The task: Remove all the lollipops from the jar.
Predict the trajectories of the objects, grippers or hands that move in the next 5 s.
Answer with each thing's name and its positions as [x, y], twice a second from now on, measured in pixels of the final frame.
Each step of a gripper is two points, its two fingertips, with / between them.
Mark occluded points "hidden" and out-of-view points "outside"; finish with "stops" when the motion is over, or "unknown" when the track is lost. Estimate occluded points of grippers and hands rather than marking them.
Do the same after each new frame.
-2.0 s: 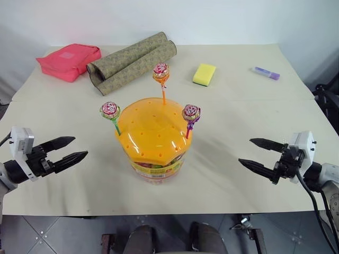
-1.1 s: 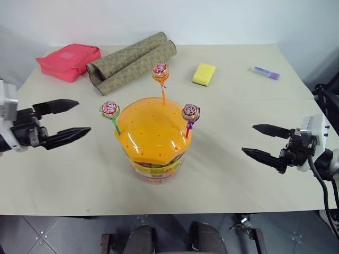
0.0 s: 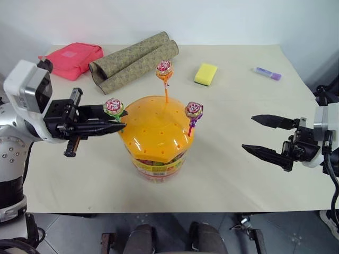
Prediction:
green lollipop: [114, 113] [112, 40] [101, 78] [92, 127] [87, 147] [86, 147] [85, 147] [84, 148] stops
purple lollipop: [192, 115] [192, 115] [192, 115] [192, 115] [192, 115] [190, 114] [188, 114] [187, 114] [184, 116] [200, 69] [230, 108]
orange lollipop: [164, 77] [164, 77] [162, 76] [162, 76] [162, 76] [160, 76] [158, 75] [157, 75] [156, 75] [157, 75] [154, 76]
left gripper: [128, 113]/[127, 125] [124, 39]/[126, 46] [109, 77]/[111, 82] [99, 126]/[101, 129] [82, 119]/[97, 132] [94, 83]/[100, 105] [94, 90]/[91, 118] [88, 101]/[86, 130] [87, 101]/[86, 132] [88, 101]/[87, 132] [87, 103]/[85, 134]
right gripper: [251, 117]/[242, 145] [256, 113]/[246, 141] [257, 114]/[246, 141] [257, 115]/[246, 142] [255, 112]/[244, 140] [252, 102]/[239, 134] [216, 95]/[208, 130] [191, 106]/[190, 131] [183, 117]/[181, 126] [197, 76]/[194, 81] [230, 110]/[227, 114]

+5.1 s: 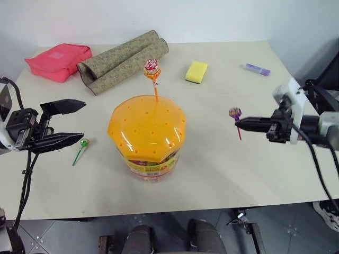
purple lollipop: [236, 120] [244, 136] [244, 141] [240, 140] stops
orange lollipop: [153, 76] [155, 75] [156, 75] [149, 76] [147, 77] [148, 68] [152, 26] [204, 74] [256, 123] [267, 132] [265, 127]
left gripper: [86, 104]/[84, 134] [83, 107]/[82, 137] [83, 107]/[83, 137] [83, 102]/[83, 133] [73, 107]/[77, 138] [71, 109]/[77, 141] [76, 106]/[81, 139] [71, 114]/[77, 143] [66, 122]/[73, 148] [59, 127]/[71, 147] [51, 131]/[65, 150]
right gripper: [237, 122]/[235, 124] [246, 135]/[238, 139] [241, 129]/[228, 139] [199, 74]/[192, 99] [153, 73]/[152, 99] [128, 65]/[128, 81] [128, 29]/[128, 35] [186, 76]/[185, 80] [245, 123]/[242, 125] [275, 134]/[260, 139] [253, 130]/[244, 148]

